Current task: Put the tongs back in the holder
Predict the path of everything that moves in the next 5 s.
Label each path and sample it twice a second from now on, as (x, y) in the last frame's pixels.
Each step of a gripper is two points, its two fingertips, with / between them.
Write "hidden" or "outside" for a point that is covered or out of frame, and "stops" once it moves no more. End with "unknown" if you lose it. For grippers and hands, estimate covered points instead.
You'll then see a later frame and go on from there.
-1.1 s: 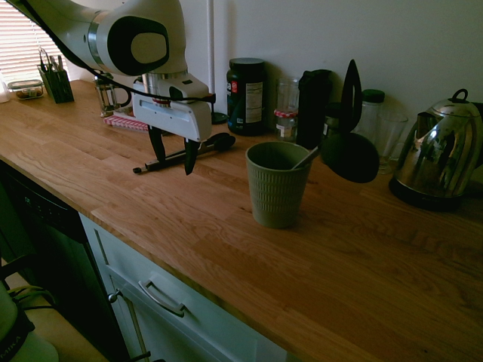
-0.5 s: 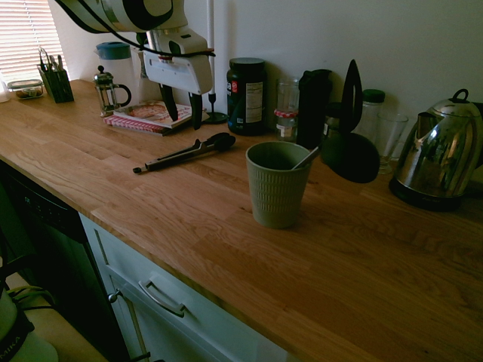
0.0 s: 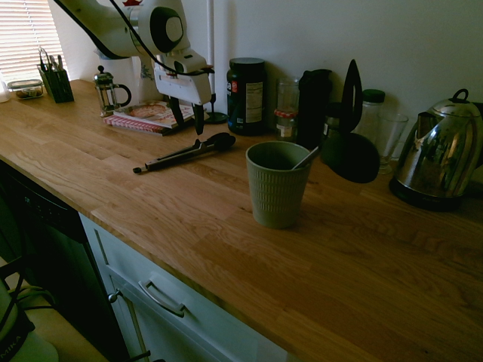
black and steel tongs: (187, 152) (187, 152) (187, 152) (188, 152) (192, 149) (204, 122) (221, 59) (244, 18) (272, 66) (300, 120) (295, 127)
robot gripper: (182, 127)/(199, 135) (185, 139)/(203, 145) (189, 142)/(203, 148) (192, 147)/(199, 151) (198, 143)/(203, 146) (207, 112)/(212, 115) outside outside outside (288, 118)/(297, 121) (270, 107)/(281, 113)

